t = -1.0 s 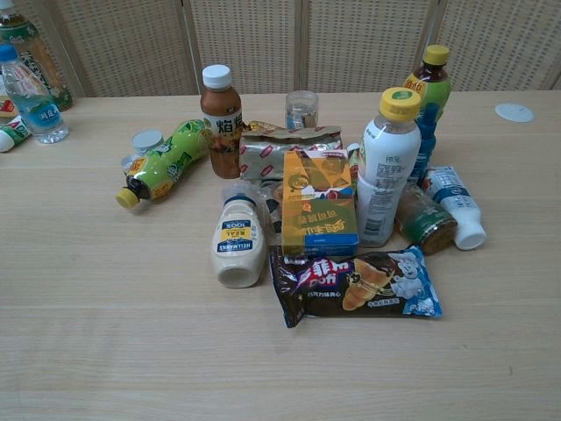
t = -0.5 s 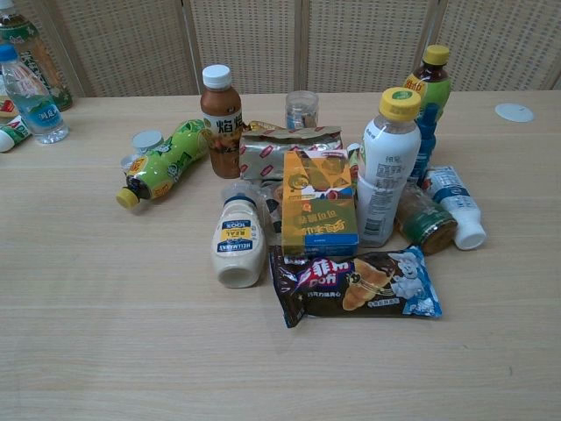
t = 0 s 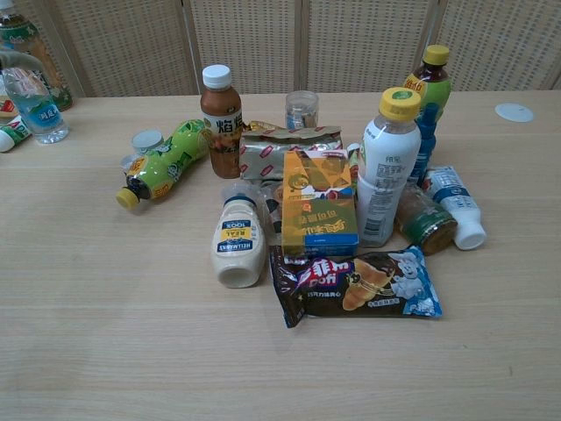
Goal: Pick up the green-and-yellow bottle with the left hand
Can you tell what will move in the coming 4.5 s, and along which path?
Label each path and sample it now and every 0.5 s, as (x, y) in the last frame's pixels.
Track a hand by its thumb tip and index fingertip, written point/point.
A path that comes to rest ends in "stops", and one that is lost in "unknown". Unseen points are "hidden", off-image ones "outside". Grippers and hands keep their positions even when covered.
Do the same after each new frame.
green bottle with yellow cap: (167, 162) (167, 162) (167, 162) (167, 162) (167, 162) (164, 162) (167, 153) (182, 127) (185, 75) (203, 21)
brown drink bottle with white cap: (223, 125) (223, 125) (223, 125) (223, 125) (223, 125) (223, 125) (223, 125) (225, 128) (231, 138) (224, 132)
small jar with pale blue lid: (148, 147) (148, 147) (148, 147) (148, 147) hidden hidden hidden (127, 147) stops
five-fingered robot hand: (0, 132)/(43, 68) (62, 160)/(126, 89) (90, 188)/(167, 136) (105, 194)/(186, 154) (105, 199)/(189, 170) (127, 199)/(196, 175) (148, 185)/(186, 165) (160, 141)/(181, 119) (146, 93)/(164, 66) outside

